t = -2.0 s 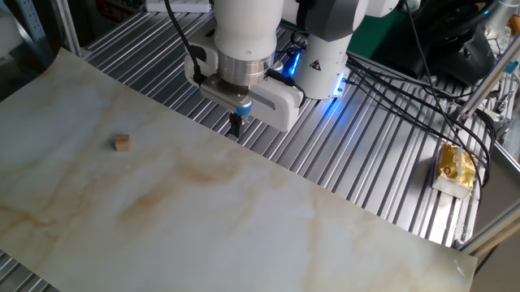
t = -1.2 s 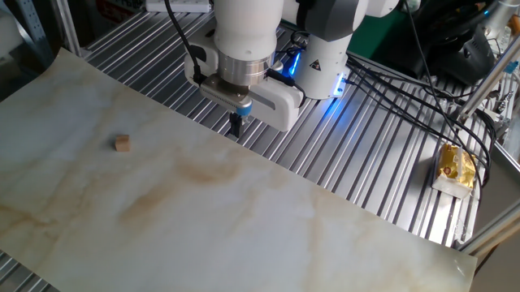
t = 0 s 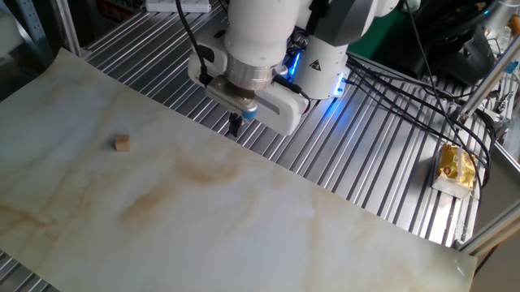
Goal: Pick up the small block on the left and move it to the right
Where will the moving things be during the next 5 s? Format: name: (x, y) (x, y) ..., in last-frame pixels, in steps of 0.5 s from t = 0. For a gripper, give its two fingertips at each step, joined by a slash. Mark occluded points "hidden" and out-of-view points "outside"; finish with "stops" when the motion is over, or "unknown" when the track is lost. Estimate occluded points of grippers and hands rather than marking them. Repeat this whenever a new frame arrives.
gripper: (234, 133)/(234, 133) (235, 134)/(235, 134) (234, 137)/(234, 137) (225, 142)/(225, 142) (220, 143)/(220, 143) (207, 146)/(207, 146) (195, 145)/(195, 145) (181, 142)/(181, 142) (172, 140)/(172, 140) (170, 141)/(170, 141) (164, 142)/(164, 142)

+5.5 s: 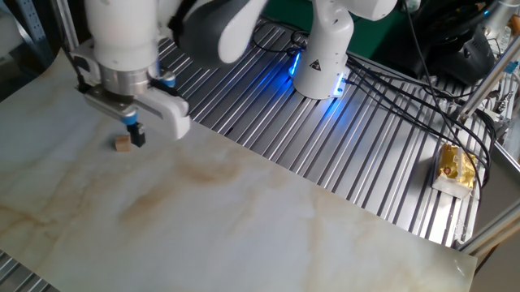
gripper: (138, 144)/(138, 144) (140, 144)/(140, 144) (142, 144)/(142, 144) (142, 145)/(142, 145) (143, 144)/(143, 144) (144, 144)/(144, 144) (144, 144)/(144, 144) (141, 144)/(141, 144) (128, 138)/(128, 138) (116, 130)/(116, 130) (114, 121)/(114, 121)

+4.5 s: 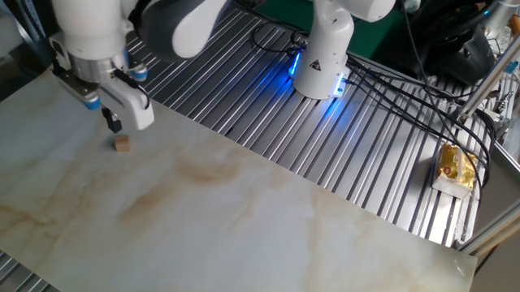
gripper: (116, 130)/(116, 130) (115, 121)/(115, 121) (110, 117)/(110, 117) (99, 110)/(99, 110) (95, 106)/(95, 106) (98, 105)/(98, 105) stops

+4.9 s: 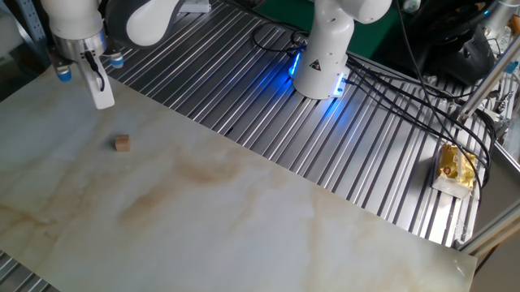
gripper: (100, 107)/(100, 107) (100, 107)/(100, 107) (100, 107)/(100, 107) (100, 107)/(100, 107) (100, 107)/(100, 107) (100, 107)/(100, 107) (100, 107)/(100, 107) (96, 95)/(105, 120) (101, 96)/(102, 122) (106, 101)/(101, 127) (107, 104)/(103, 129)

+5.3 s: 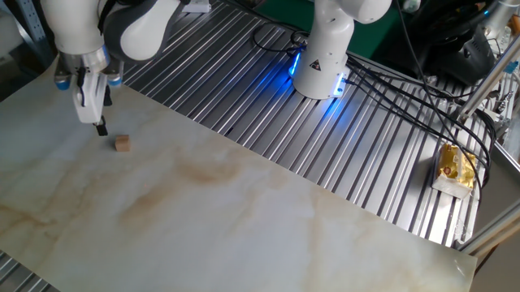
gripper: (108, 108)/(105, 133) (109, 110)/(107, 135) (111, 114)/(108, 139) (114, 113)/(113, 138) (118, 113)/(118, 137) (120, 115)/(119, 139) (120, 117)/(120, 140) (122, 121)/(122, 144) (122, 126)/(121, 149) stops

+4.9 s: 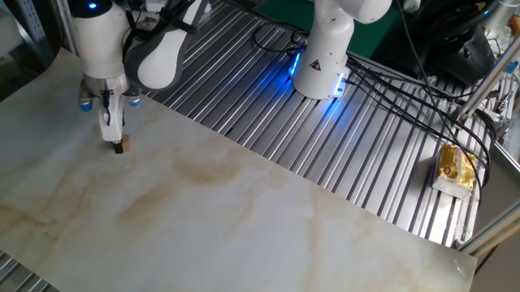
small wooden block: (122, 143) (122, 143) (122, 143) (122, 143) (122, 143) (122, 143) (122, 143) (122, 143) (122, 141) (120, 131) (120, 120)
gripper: (122, 128)/(121, 152) (124, 131)/(123, 154) (124, 132)/(124, 155) (125, 133)/(124, 156) (124, 133)/(124, 156) (124, 133)/(124, 156) (124, 133)/(124, 156) (124, 133)/(124, 156) (124, 140)/(124, 146) (122, 131)/(122, 138) (120, 121)/(122, 128)

